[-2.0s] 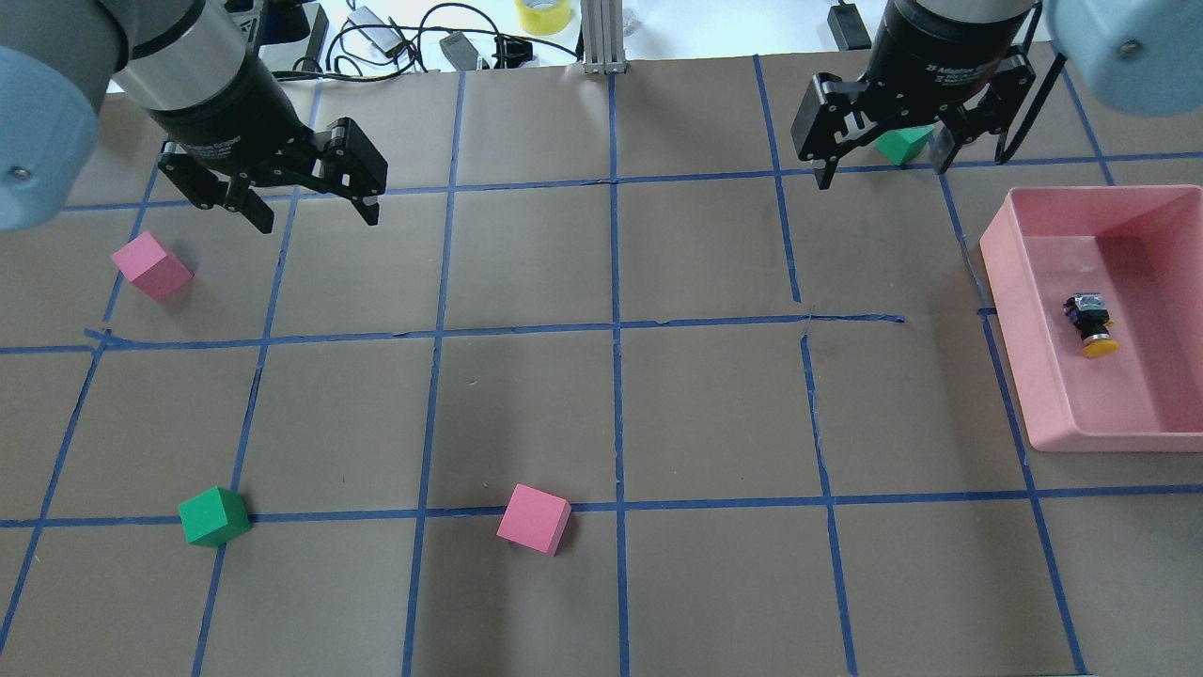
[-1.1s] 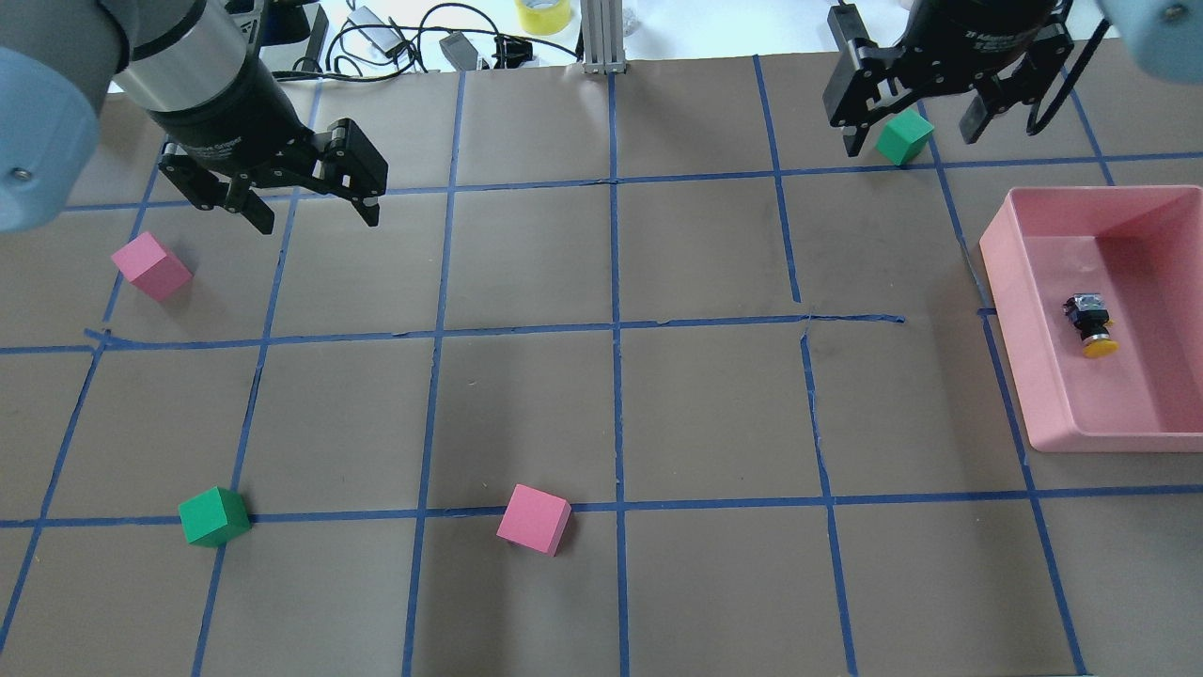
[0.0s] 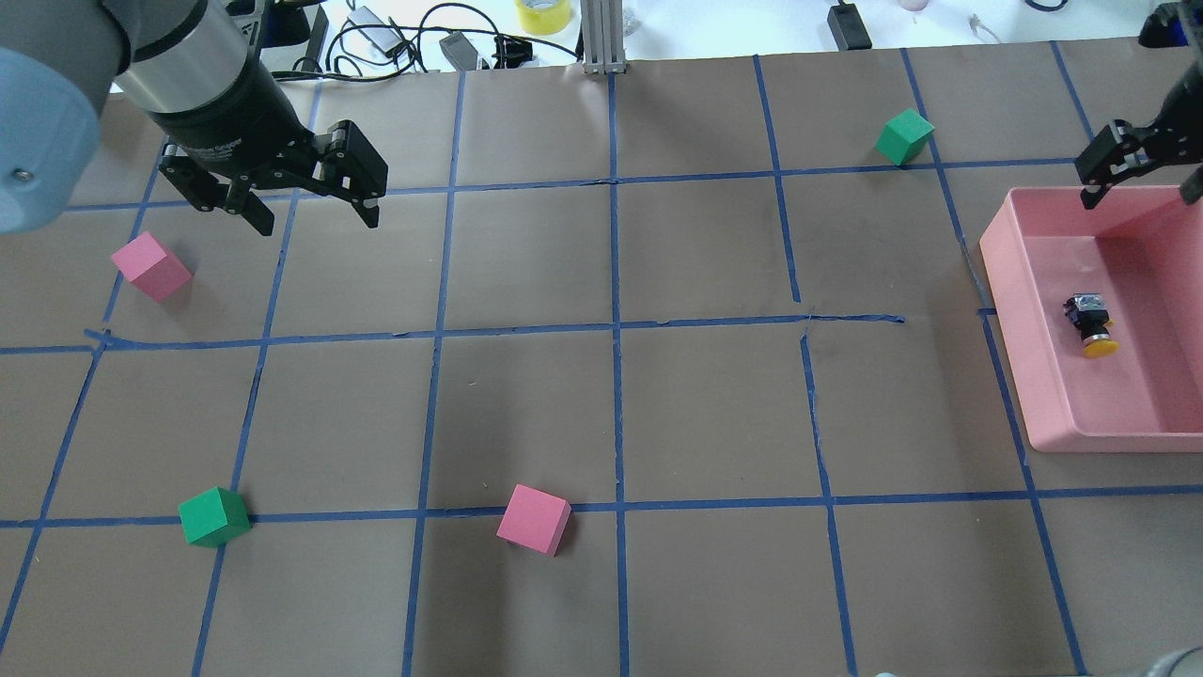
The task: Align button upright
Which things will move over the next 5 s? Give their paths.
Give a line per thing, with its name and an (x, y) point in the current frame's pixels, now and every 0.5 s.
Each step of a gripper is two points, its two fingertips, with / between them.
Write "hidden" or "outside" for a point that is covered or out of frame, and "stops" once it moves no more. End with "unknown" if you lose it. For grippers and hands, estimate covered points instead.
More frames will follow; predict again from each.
black push button with yellow cap: (1090, 323) (1090, 323) (1090, 323) (1090, 323) (1090, 323) (1090, 323) (1090, 323) (1098, 312) (1114, 289) (1129, 265) (1005, 257)
robot's left gripper: (275, 228)/(372, 220) (275, 229)/(372, 221) (276, 229)/(373, 221) (281, 229)/(377, 217) (280, 222)/(376, 213) (273, 215)/(367, 210) (264, 209)/(359, 203) (257, 205)/(351, 197) stops
robot's right gripper: (1091, 199)/(1183, 195) (1100, 256)/(1182, 255) (1077, 272)/(1151, 271) (1064, 286)/(1135, 286) (1058, 299)/(1128, 300) (1058, 301)/(1129, 302) (1056, 309)/(1126, 310) (1057, 310)/(1123, 310) (1080, 309)/(1109, 308) (1114, 264)/(1146, 261) (1070, 164)/(1103, 157)

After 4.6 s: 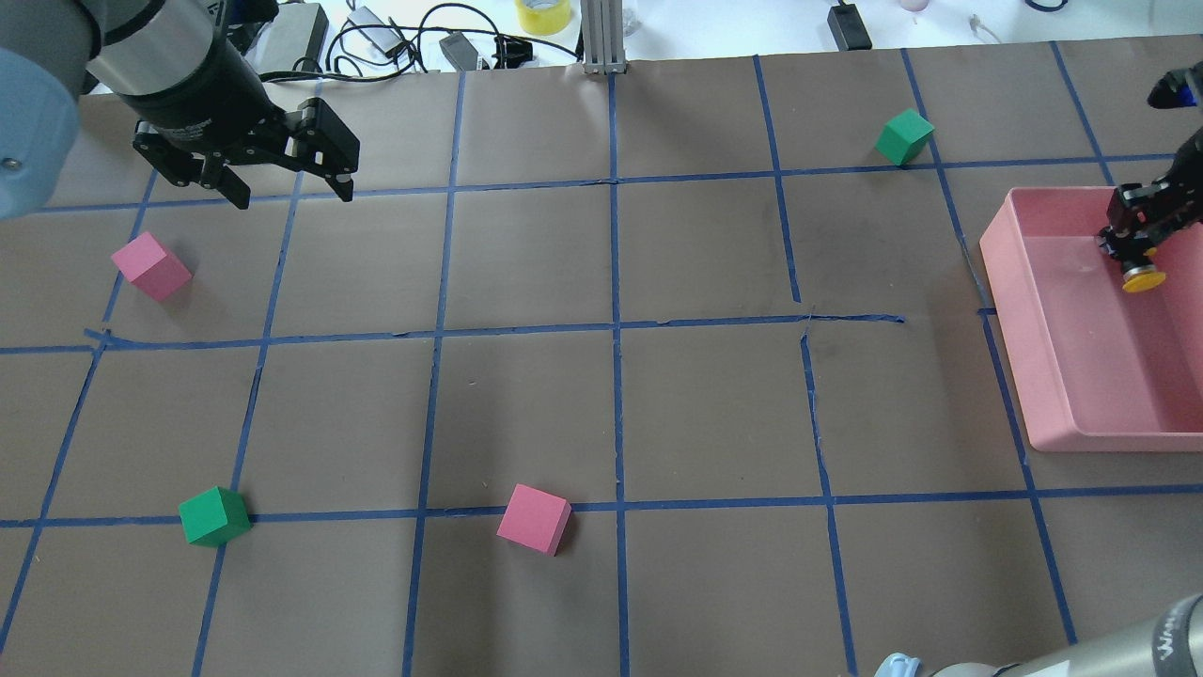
black push button with yellow cap: (1133, 259) (962, 256) (791, 253) (645, 267) (601, 305) (601, 317) stops
robot's left gripper: (251, 201)/(346, 193) (252, 201)/(347, 194) (253, 202)/(348, 194) (255, 206)/(349, 198) (255, 209)/(350, 202) (254, 210)/(349, 202) (250, 211)/(347, 203) (259, 233)/(354, 225) (267, 245)/(362, 232) (278, 267)/(370, 251) (302, 301)/(387, 284)
robot's right gripper: (1118, 240)/(1150, 237) (1026, 156)/(1059, 149) (797, 199)/(829, 196) (617, 256)/(646, 256) (588, 293)/(615, 293) (591, 304)/(618, 304) (590, 309)/(617, 309) (586, 308)/(620, 307) (584, 267)/(651, 265) (702, 205)/(780, 203) (829, 196)/(929, 193)

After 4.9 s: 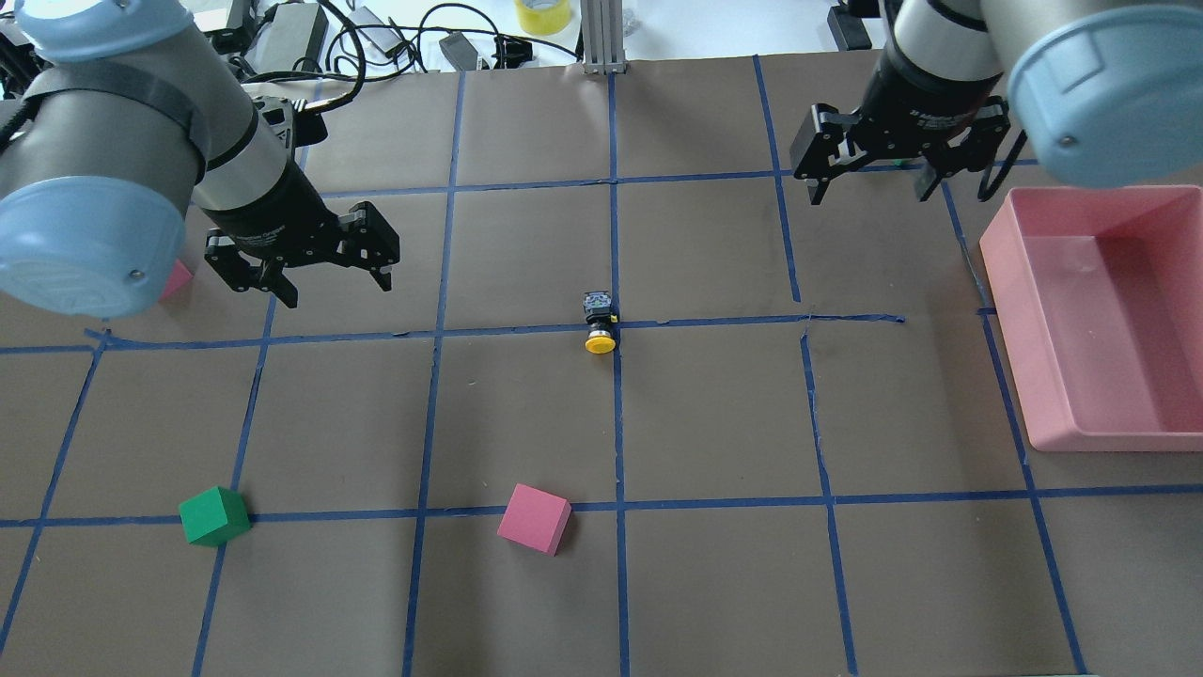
black push button with yellow cap: (600, 322) (600, 322) (600, 322) hidden hidden hidden hidden hidden (565, 226) (606, 241) (628, 258)
robot's left gripper: (298, 300)/(384, 284) (337, 302)/(420, 281) (433, 305)/(511, 287) (501, 323)/(573, 310) (544, 334)/(612, 329) (564, 346)/(625, 344) (583, 340)/(612, 340) (567, 281)/(595, 279) (563, 256)/(588, 245) (611, 257)/(628, 231) (643, 273)/(651, 243)
robot's right gripper: (816, 197)/(913, 194) (841, 197)/(943, 194) stops

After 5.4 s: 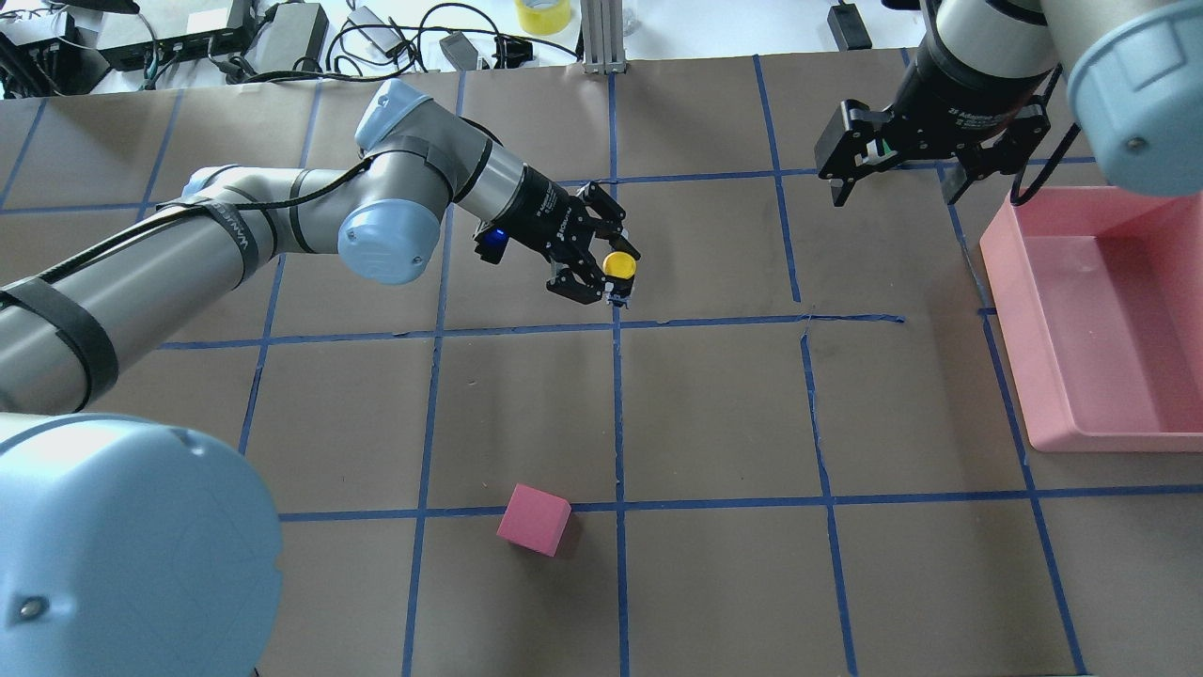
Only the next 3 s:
black push button with yellow cap: (618, 276) (619, 302) stops
robot's left gripper: (631, 288)/(638, 261) (629, 313)/(636, 288) (620, 311)/(635, 263) (579, 232)/(602, 163) (470, 173)/(523, 93) (322, 215)/(415, 193) (281, 188)/(372, 187)

